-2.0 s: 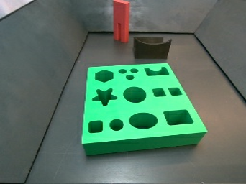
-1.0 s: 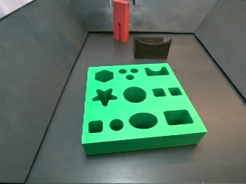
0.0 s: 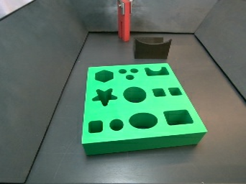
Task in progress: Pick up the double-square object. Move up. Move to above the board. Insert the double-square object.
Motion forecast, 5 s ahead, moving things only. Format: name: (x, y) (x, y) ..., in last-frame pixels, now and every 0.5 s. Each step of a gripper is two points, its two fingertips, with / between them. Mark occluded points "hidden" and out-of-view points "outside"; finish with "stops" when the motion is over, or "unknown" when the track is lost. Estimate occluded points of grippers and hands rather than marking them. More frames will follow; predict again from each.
red double-square peg: (124, 20) (125, 20) (125, 18) (125, 11) (125, 5) hidden hidden hidden hidden hidden hidden
gripper: (131, 13)/(123, 14) (132, 13)/(124, 15) (133, 12)/(125, 14) outside/(125, 0) outside outside outside outside outside outside outside

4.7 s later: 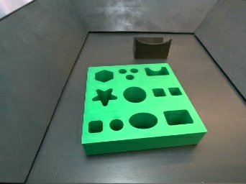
red double-square peg: hidden (120, 5) (121, 5) (123, 6) (128, 6) (141, 9) (161, 13) (168, 18) (176, 24) (183, 33) (185, 44)
gripper: outside outside outside outside outside outside outside outside outside (185, 28)/(170, 21) (185, 44)/(174, 37)

